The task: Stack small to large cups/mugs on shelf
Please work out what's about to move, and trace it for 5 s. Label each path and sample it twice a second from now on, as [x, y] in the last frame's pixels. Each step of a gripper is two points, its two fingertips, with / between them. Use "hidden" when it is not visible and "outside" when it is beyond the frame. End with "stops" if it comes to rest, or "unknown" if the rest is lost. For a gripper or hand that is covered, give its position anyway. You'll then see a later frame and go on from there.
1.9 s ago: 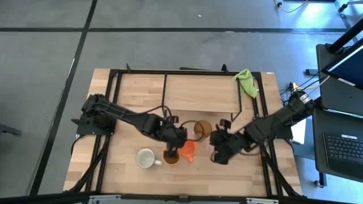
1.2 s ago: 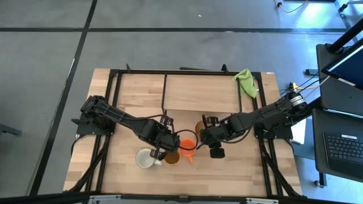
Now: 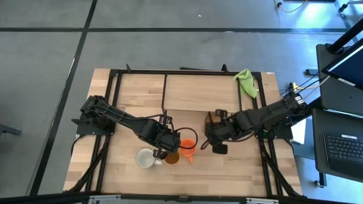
tall amber tumbler: [213, 121] [218, 112] hidden hidden hidden [219, 94] stops
robot's left gripper: [169, 136]/[169, 137] [171, 136]/[171, 137] [171, 136]/[171, 137] [172, 132]/[172, 132] [172, 131]/[172, 131] [172, 130]/[172, 131] [174, 131]/[174, 133] stops
robot's right gripper: [212, 133]/[212, 132] [219, 122]/[219, 122] [217, 96]/[217, 95] [218, 92]/[218, 92] [218, 92]/[218, 91] [218, 95]/[218, 94] [217, 95]/[218, 94] [216, 95]/[219, 92] [217, 93]/[219, 91] [217, 96]/[219, 93] [216, 100]/[219, 97]

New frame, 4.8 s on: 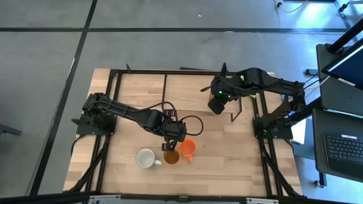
tall amber tumbler: [218, 95] [218, 95] [218, 95] [218, 95] [218, 95] [219, 94] [221, 94] [223, 93] [225, 92] stops
robot's left gripper: [176, 130]/[176, 132] [179, 130]/[178, 133] [182, 128]/[182, 131] [200, 107]/[200, 108] [201, 105]/[201, 106] [202, 105]/[203, 106] [207, 101]/[207, 101] [211, 100]/[211, 100] [213, 101]/[213, 102] [202, 107]/[202, 107] [203, 126]/[203, 127]
robot's right gripper: [216, 98]/[219, 95] [216, 101]/[219, 97] [217, 87]/[220, 83] [225, 87]/[229, 84] [229, 102]/[231, 100] [227, 131]/[228, 131] [218, 141]/[218, 141] [211, 135]/[211, 135] [211, 134]/[212, 134] [226, 123]/[226, 123] [224, 113]/[224, 113]

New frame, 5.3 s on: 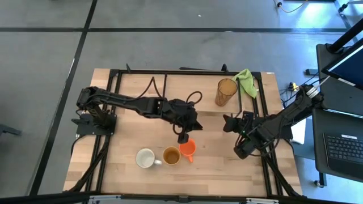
robot's left gripper: [202, 128]/[202, 129] [202, 128]/[202, 129] [202, 128]/[202, 129] [202, 130]/[201, 132] [201, 132]/[201, 133] [200, 130]/[200, 131] [208, 106]/[208, 106] [211, 102]/[211, 102] [212, 92]/[212, 92] [214, 96]/[214, 96] [216, 98]/[216, 98]
robot's right gripper: [224, 115]/[224, 115] [224, 112]/[224, 112] [224, 108]/[224, 108] [224, 104]/[224, 104] [225, 100]/[225, 100] [224, 101]/[224, 101] [228, 100]/[228, 100] [230, 102]/[231, 102] stops

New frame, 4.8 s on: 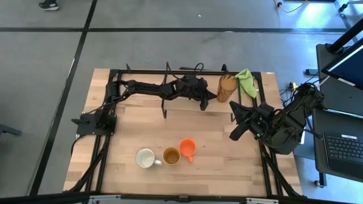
robot's left gripper: [216, 97]/[216, 97] [217, 98]/[217, 98] [218, 99]/[218, 99] [214, 99]/[214, 99] [196, 102]/[196, 102] [184, 113]/[184, 113] [179, 122]/[179, 122] [179, 121]/[179, 121] [180, 116]/[180, 116] [168, 127]/[168, 127] [160, 138]/[160, 140]
robot's right gripper: [230, 103]/[230, 102] [230, 103]/[230, 103] [228, 105]/[228, 105] [226, 108]/[227, 108] [227, 107]/[227, 107] [226, 118]/[226, 118] [211, 111]/[211, 111] [200, 99]/[200, 99] [204, 86]/[205, 84] [191, 121]/[193, 118] [191, 124]/[193, 119]

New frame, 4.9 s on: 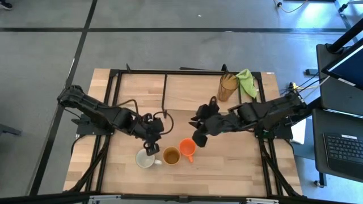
mustard brown cup: [172, 156] [172, 156] [172, 156] [172, 156] [174, 146] [179, 128] [185, 111] [190, 100] [191, 94] [190, 91] [188, 92]
robot's left gripper: [161, 137]/[161, 138] [161, 141]/[162, 144] [164, 148]/[165, 152] [165, 148]/[167, 151] [168, 149]/[168, 149] [169, 145]/[169, 145] [180, 110]/[180, 110] [192, 89]/[192, 89] [187, 83]/[187, 83] stops
robot's right gripper: [189, 124]/[191, 120] [200, 127]/[203, 121] [205, 134]/[208, 127] [207, 137]/[210, 130] [210, 134]/[213, 127] [230, 118]/[233, 111] [232, 116]/[236, 110] [226, 121]/[230, 116] [225, 117]/[230, 112] stops

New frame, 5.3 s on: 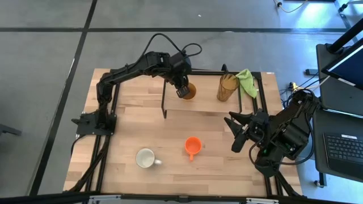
mustard brown cup: [188, 92] [190, 90] [189, 88] [188, 87] [187, 86] [187, 86] [187, 86] hidden hidden hidden [196, 83]
robot's left gripper: [185, 84]/[185, 84] [186, 80]/[186, 82] [185, 78]/[186, 80] [178, 86]/[178, 89] [166, 106]/[166, 109] [157, 121]/[157, 123] [156, 119]/[157, 122] stops
robot's right gripper: [225, 118]/[229, 113] [225, 118]/[229, 113] [225, 118]/[229, 113] [203, 118]/[207, 111] [188, 112]/[190, 105] [186, 93]/[187, 86] [191, 94]/[192, 87] [186, 97]/[187, 90] [187, 94]/[188, 87] [187, 95]/[187, 88] [192, 91]/[192, 91]

